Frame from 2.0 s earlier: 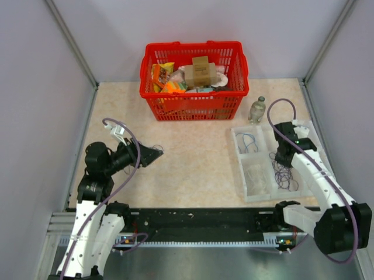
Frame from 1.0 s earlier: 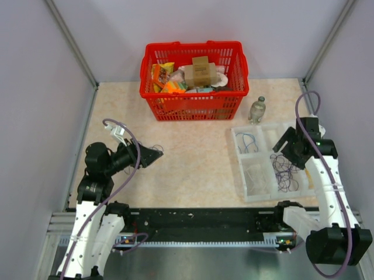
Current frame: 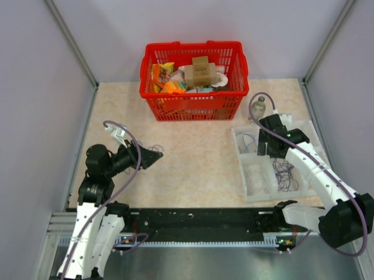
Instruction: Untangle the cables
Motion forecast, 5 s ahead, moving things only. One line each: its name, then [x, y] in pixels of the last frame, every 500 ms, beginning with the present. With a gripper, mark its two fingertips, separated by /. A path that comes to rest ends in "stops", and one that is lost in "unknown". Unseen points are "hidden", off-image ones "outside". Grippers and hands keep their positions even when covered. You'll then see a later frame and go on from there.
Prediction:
white cable: [146, 160] [146, 160] [146, 160] [146, 160] [146, 160] [146, 160] [146, 160] [147, 160] [168, 141] [178, 126] [175, 118]
thin purple cable: [140, 155] [140, 155] [140, 155] [140, 155] [140, 155] [140, 155] [140, 155] [140, 154] [175, 164] [198, 169] [203, 164]
robot's left gripper: [156, 153]/[162, 153] [156, 152]/[162, 153] [158, 154]/[164, 154] [158, 155]/[164, 155] [153, 157]/[160, 155] [134, 166]/[143, 158] [110, 173]/[115, 162] [102, 178]/[106, 167] [111, 167]/[119, 156] [151, 154]/[159, 148] [162, 151]/[167, 154]
robot's right gripper: [266, 153]/[290, 155] [265, 146]/[290, 146] [304, 154]/[319, 170] [297, 160]/[306, 169] [272, 153]/[282, 159] [191, 165]/[205, 156] [161, 186]/[168, 176] [161, 181]/[163, 177] [171, 157]/[171, 156] [168, 111]/[168, 110] [162, 106]/[162, 106]

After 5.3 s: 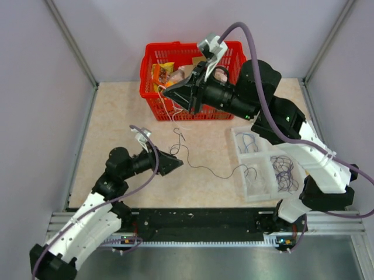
white cable: [173, 113] [182, 104] [183, 106] [182, 107] [183, 107] [212, 83] [225, 90] hidden [312, 82] [306, 89] [300, 96]
thin purple cable: [207, 162] [218, 156] [215, 162] [217, 163] [220, 163] [205, 157] [146, 146] [87, 125] [132, 156] [136, 157] [140, 159]
robot's left gripper: [176, 157]/[182, 161] [187, 156]/[196, 159] [196, 150]/[204, 155] [200, 141]/[207, 143] [205, 138]/[208, 139] [182, 145]/[182, 145] [110, 133]/[110, 133] [93, 128]/[93, 128] [119, 126]/[119, 126] [134, 129]/[134, 129] [135, 131]/[135, 131]
robot's right gripper: [163, 91]/[163, 91] [170, 76]/[170, 76] [170, 75]/[171, 75] [169, 76]/[170, 76] [170, 76]/[170, 76] [233, 41]/[233, 41] [317, 41]/[318, 41] [305, 46]/[305, 46] [333, 46]/[333, 46] [345, 63]/[345, 63] [318, 70]/[318, 70]

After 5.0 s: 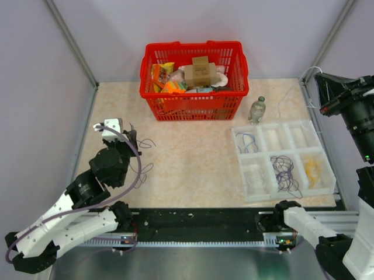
white cable: [300, 96] [295, 106] [298, 114] [289, 121] [279, 127] [265, 152] [254, 171] [253, 174] stops
thin purple cable: [140, 159] [140, 160] [140, 160] [140, 161] [139, 161] [141, 161] [143, 162] [150, 163] [155, 180] [162, 185] [163, 184]
robot's left gripper: [134, 131]/[134, 131] [134, 132]/[134, 132] [134, 133]/[134, 133] [135, 133]/[135, 133] [132, 134]/[132, 134] [136, 134]/[136, 134] [140, 134]/[140, 134] [150, 135]/[150, 135] [149, 162]/[149, 162] [137, 170]/[149, 163] [111, 158]/[124, 154]
robot's right gripper: [317, 71]/[317, 71] [317, 72]/[317, 72] [320, 78]/[320, 78] [295, 90]/[295, 90] [286, 90]/[287, 90] [276, 124]/[277, 124] [253, 156]/[253, 156] [248, 161]/[260, 165] [224, 152]/[243, 148] [169, 182]/[181, 169] [167, 173]/[179, 161]

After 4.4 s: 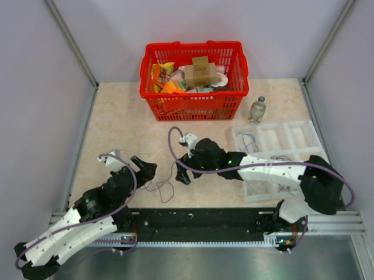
thin purple cable: [161, 185] [162, 184] [164, 184] [167, 183] [168, 183] [167, 184] [162, 187] [159, 187] [162, 182] [218, 152] [266, 157]
robot's left gripper: [140, 172]/[155, 164] [112, 159]/[125, 154] [112, 159]/[125, 155] [116, 159]/[129, 156] [120, 158]/[133, 156] [120, 158]/[133, 156] [120, 158]/[133, 155] [120, 158]/[133, 155] [119, 157]/[132, 155] [125, 153]/[139, 150] [132, 148]/[147, 147]
robot's right gripper: [176, 178]/[188, 166] [165, 175]/[177, 163] [168, 173]/[181, 163] [181, 174]/[194, 163] [186, 167]/[199, 155] [176, 172]/[188, 164] [160, 182]/[172, 171] [162, 187]/[170, 175] [173, 176]/[173, 176] [216, 144]/[216, 144] [279, 145]/[279, 145]

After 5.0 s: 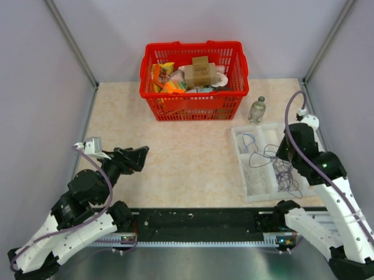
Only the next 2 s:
thin purple cable: [269, 157] [277, 164] [278, 170] [280, 173] [280, 173]
robot's left gripper: [132, 148]/[147, 147] [129, 148]/[143, 146] [113, 150]/[126, 148] [114, 151]/[127, 149] [121, 150]/[135, 149]
robot's right gripper: [282, 148]/[282, 148] [292, 163]/[293, 163] [292, 170]/[292, 171] [280, 160]/[292, 173] [278, 149]/[295, 163]

